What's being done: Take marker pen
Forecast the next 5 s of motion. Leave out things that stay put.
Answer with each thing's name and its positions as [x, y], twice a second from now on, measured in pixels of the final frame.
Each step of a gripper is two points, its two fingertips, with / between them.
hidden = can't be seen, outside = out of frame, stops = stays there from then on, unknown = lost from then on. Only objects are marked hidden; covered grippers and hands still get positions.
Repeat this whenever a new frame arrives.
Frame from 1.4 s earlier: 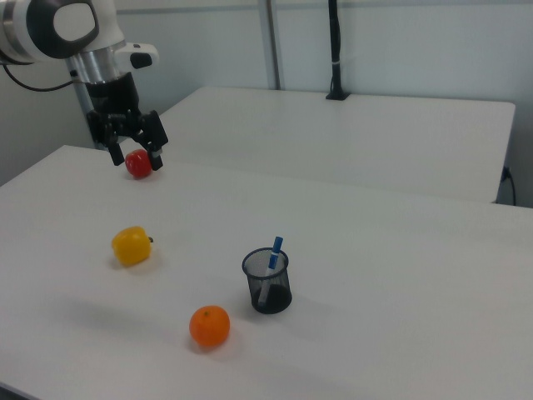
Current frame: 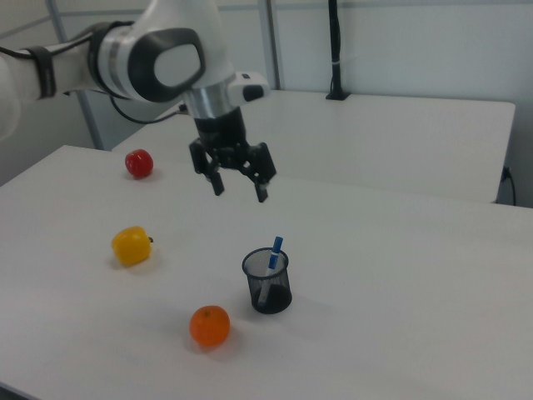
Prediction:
blue and white marker pen: [270, 272] [270, 272] [270, 272] [270, 272] [270, 272] [269, 266] [268, 253] [247, 235] [224, 215] [199, 222] [174, 236]
gripper: [261, 198]/[221, 193] [299, 221]/[260, 214] [307, 237]/[272, 229] [294, 236]/[268, 227] [286, 247]/[270, 241] [280, 247]/[273, 244] [279, 230]/[273, 228] [278, 196]/[271, 193] [242, 182]/[235, 180] [182, 190]/[176, 188] [159, 215]/[153, 213]

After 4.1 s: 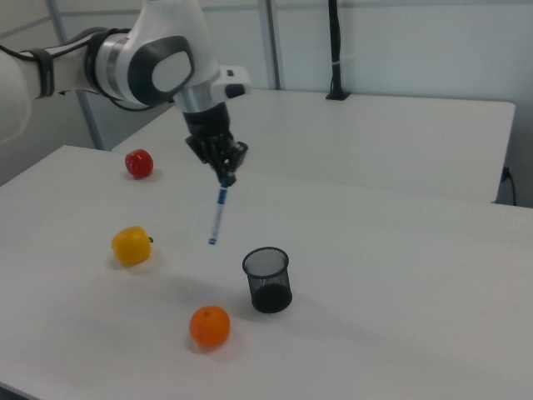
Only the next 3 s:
blue and white marker pen: [219, 211] [194, 225] [170, 239] [150, 252] [160, 264] [170, 275] [170, 275]
gripper: [229, 183]/[222, 181] [175, 192]/[169, 191] [159, 220]/[153, 218] [160, 226]/[153, 224] [172, 220]/[140, 214] [166, 182]/[132, 178] [153, 164]/[117, 159]

